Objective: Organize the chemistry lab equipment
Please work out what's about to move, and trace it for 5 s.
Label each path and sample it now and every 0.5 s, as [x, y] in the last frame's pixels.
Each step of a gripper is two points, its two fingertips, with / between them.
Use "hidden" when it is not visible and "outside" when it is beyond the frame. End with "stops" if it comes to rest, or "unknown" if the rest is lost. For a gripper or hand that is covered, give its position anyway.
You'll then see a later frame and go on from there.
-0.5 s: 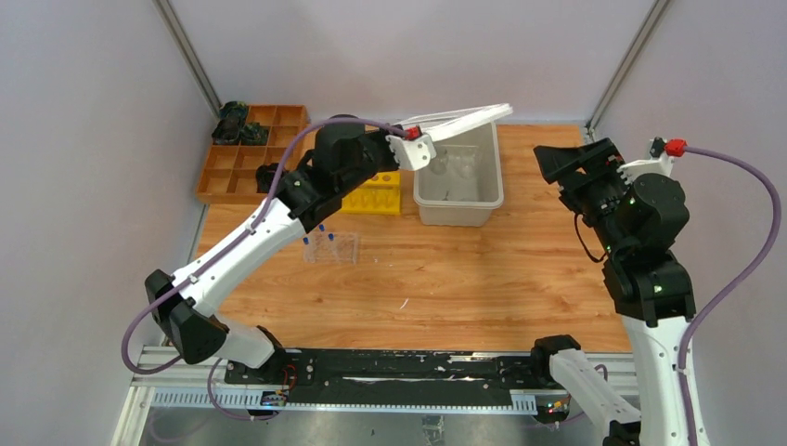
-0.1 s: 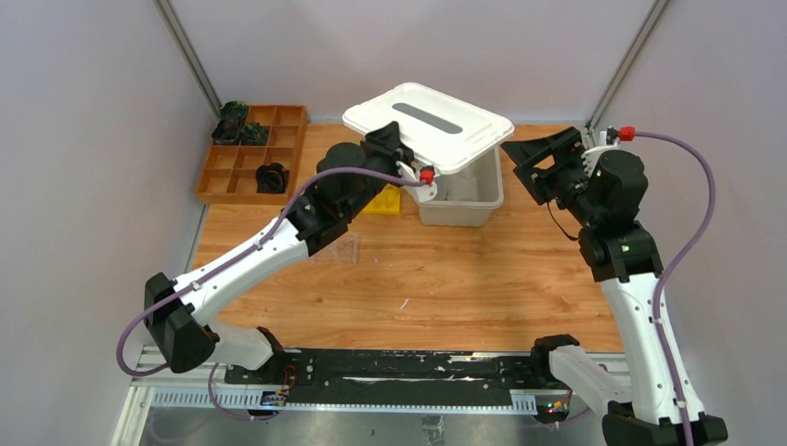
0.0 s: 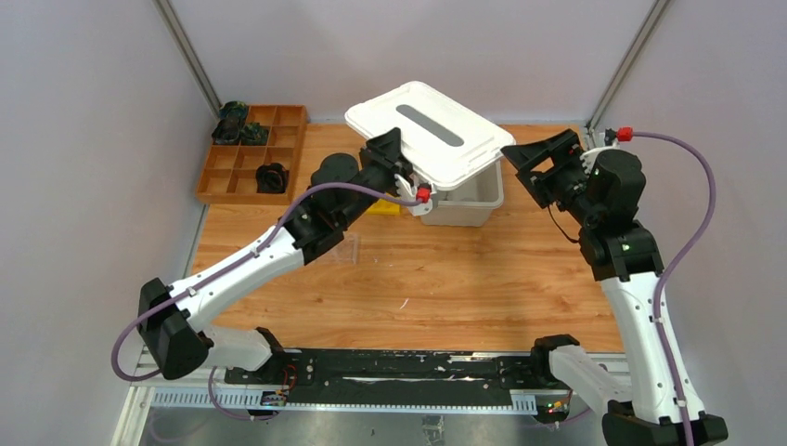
white bin lid with grey stripe: [429, 131] [441, 151] [454, 171] [454, 185] [450, 188] [452, 191] [455, 173] [459, 168] stops
robot's left gripper: [399, 130]/[400, 136] [428, 156]/[426, 161] [440, 169]/[437, 174] [436, 173]/[428, 190] [433, 178]/[421, 198] [430, 194]/[410, 219] [426, 167]/[415, 203] [406, 158]/[411, 198] [410, 181]/[414, 219] [412, 176]/[419, 213] [413, 160]/[423, 196]
robot's right gripper: [505, 148]/[518, 171] [528, 150]/[553, 170] [502, 159]/[527, 173] [495, 169]/[518, 180] [490, 174]/[511, 184] [491, 180]/[501, 184] [495, 178]/[501, 180] [499, 178]/[504, 180] [501, 169]/[513, 174] [501, 161]/[518, 168] [497, 163]/[514, 171]

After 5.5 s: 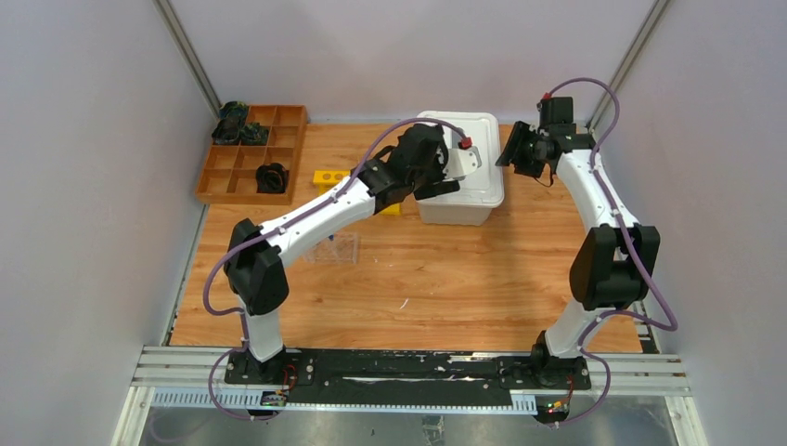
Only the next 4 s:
robot's left gripper: [418, 141]/[430, 177] [418, 173]/[425, 211] [418, 155]/[427, 191] [404, 131]/[420, 166] [256, 148]/[295, 168] [253, 234]/[288, 243] [262, 225]/[296, 228] [270, 221]/[303, 223] [271, 213]/[305, 215]
robot's right gripper: [497, 163]/[514, 170] [494, 152]/[508, 158] [493, 152]/[508, 158] [498, 141]/[527, 153] [526, 191]/[561, 205] [542, 234]/[577, 249] [544, 236]/[579, 250] [535, 229]/[570, 239] [519, 222]/[554, 224]

